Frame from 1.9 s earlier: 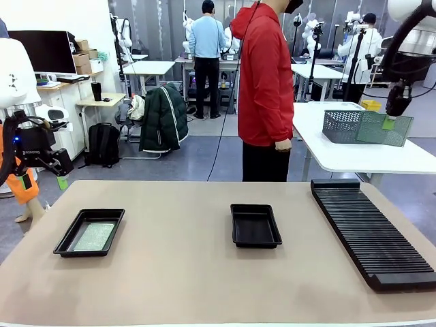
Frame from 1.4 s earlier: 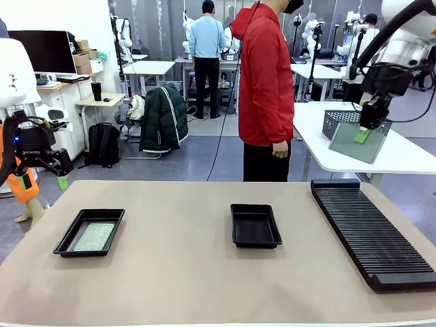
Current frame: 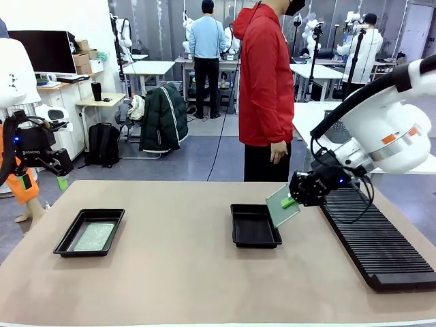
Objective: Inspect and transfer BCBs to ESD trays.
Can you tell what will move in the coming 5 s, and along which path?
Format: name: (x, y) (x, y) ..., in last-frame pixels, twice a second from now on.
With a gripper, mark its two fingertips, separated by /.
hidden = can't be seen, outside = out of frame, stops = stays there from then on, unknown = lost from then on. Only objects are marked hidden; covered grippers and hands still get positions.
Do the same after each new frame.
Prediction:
green circuit board: (283, 206) (267, 215) (257, 219) (252, 221) (251, 223) (251, 225) (252, 227) (252, 230) stops
robot's right gripper: (284, 206)/(284, 205) (266, 217)/(266, 216) (256, 219)/(256, 219) (252, 222)/(251, 222) (250, 225)/(250, 225) (251, 226)/(249, 225) (258, 227)/(247, 218) (271, 220)/(251, 209) (290, 215)/(263, 209) (298, 211)/(271, 207) (298, 211)/(270, 207)

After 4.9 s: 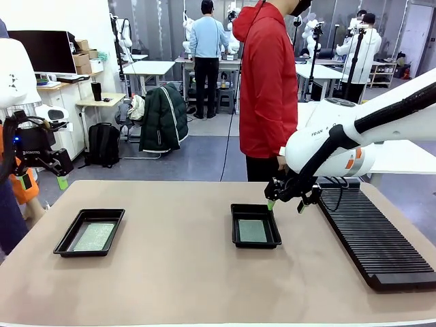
robot's left gripper: (62, 189)/(31, 189) (62, 189)/(31, 189) (62, 189)/(31, 189) (63, 189)/(31, 188) (99, 168)/(68, 167) (148, 157)/(118, 157) (184, 166)/(155, 169) (212, 175)/(184, 179) (233, 186)/(205, 189) (241, 198)/(213, 199) (245, 209)/(217, 211)
robot's right gripper: (298, 211)/(270, 207) (298, 211)/(270, 207) (298, 211)/(270, 207) (298, 211)/(271, 207) (313, 203)/(288, 192) (328, 200)/(306, 185) (329, 201)/(310, 182) stops

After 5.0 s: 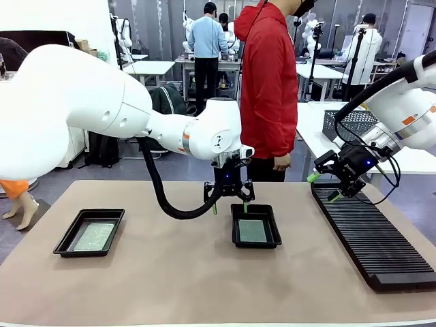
robot's left gripper: (245, 209)/(217, 211) (244, 214)/(217, 215) (242, 216)/(215, 217) (243, 216)/(216, 218) (243, 216)/(218, 217) (242, 220)/(221, 221) (241, 220)/(225, 221) (239, 221)/(229, 222) (235, 221)/(231, 221) stops

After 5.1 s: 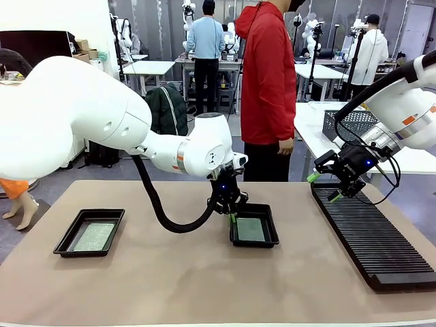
green circuit board: (250, 230) (240, 228) (221, 230) (201, 232) (183, 235) (164, 238) (150, 241) (151, 236) stops
black plastic tray: (253, 225) (243, 223) (222, 225) (201, 227) (182, 229) (163, 233) (148, 235) (149, 230) stops
robot's left gripper: (234, 219)/(233, 220) (225, 217)/(224, 217) (210, 212)/(210, 212) (187, 217)/(187, 217) (162, 225)/(161, 225) (140, 228)/(139, 228) (133, 231)/(132, 231) (134, 226)/(133, 226) (134, 226)/(133, 226) (142, 222)/(129, 226) (145, 212)/(119, 218)

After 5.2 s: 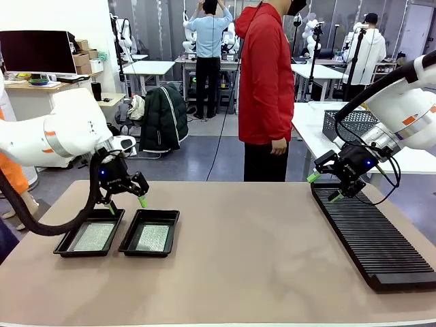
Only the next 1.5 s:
robot's left gripper: (144, 206)/(117, 212) (136, 196)/(106, 198) (136, 191)/(104, 191) (136, 191)/(104, 191)

